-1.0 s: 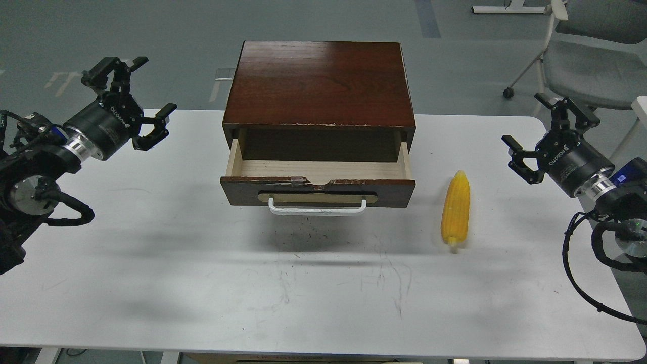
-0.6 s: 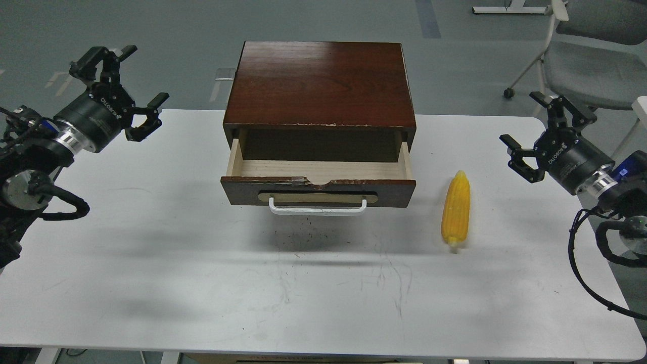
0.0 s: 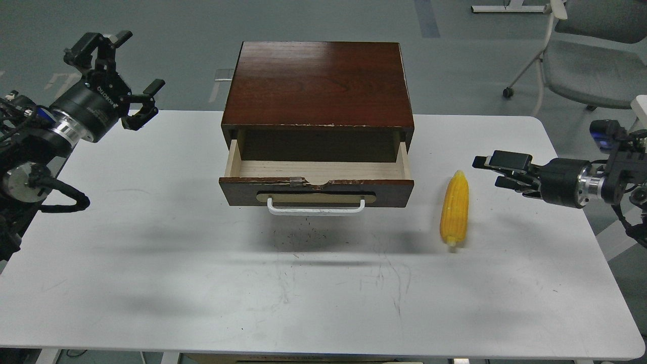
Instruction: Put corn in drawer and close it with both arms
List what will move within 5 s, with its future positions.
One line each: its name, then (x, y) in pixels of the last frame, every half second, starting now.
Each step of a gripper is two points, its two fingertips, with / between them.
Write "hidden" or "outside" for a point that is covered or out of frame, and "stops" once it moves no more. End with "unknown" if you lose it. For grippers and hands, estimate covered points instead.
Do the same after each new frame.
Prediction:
yellow corn cob: (456, 210) (456, 210) (456, 210) (468, 163) (386, 113) (327, 118) (325, 148) (323, 161) stops
robot's left gripper: (125, 32)/(158, 76) (127, 28)/(163, 71) (129, 29)/(164, 72) (127, 30)/(162, 73) (113, 21)/(150, 65) (92, 15)/(131, 61) (87, 15)/(126, 61) (88, 15)/(126, 61) outside/(166, 42) (297, 81)/(290, 98) (338, 195)/(338, 195)
robot's right gripper: (480, 159)/(499, 179) (457, 193)/(483, 206) (447, 205)/(464, 211) (467, 193)/(469, 193) (411, 68)/(412, 68) (340, 130)/(341, 128) (338, 163)/(345, 134) (315, 136)/(335, 98) (430, 6)/(448, 34) (523, 76)/(516, 113) (525, 98)/(519, 134)

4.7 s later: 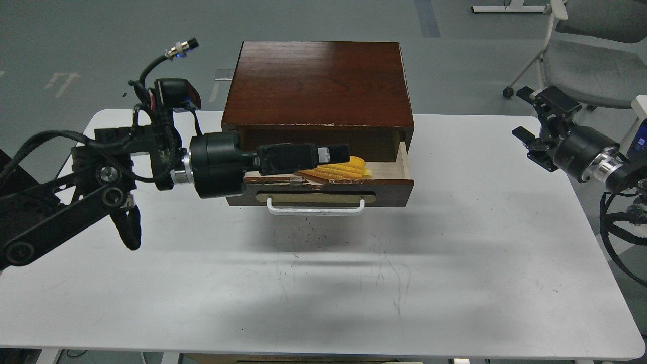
yellow corn cob: (321, 163) (321, 162) (321, 162) (320, 160) (321, 153) (321, 144) (319, 139) hidden hidden hidden hidden
wooden drawer with white handle: (317, 175) (317, 174) (317, 173) (317, 172) (316, 165) (317, 156) (317, 148) (317, 146) (317, 143) stops
robot's left gripper: (345, 146)/(344, 146) (327, 219)/(327, 219) (313, 226)/(313, 226) (306, 215)/(306, 215) (305, 206)/(305, 206) (299, 193)/(299, 193) (285, 178)/(285, 178) (279, 170)/(279, 170) (276, 164)/(276, 164) (275, 160)/(275, 160) (267, 161)/(250, 179)
robot's right gripper: (525, 92)/(519, 128) (525, 101)/(519, 137) (525, 104)/(519, 140) (524, 109)/(519, 145) (524, 113)/(520, 148) (525, 115)/(520, 150) stops

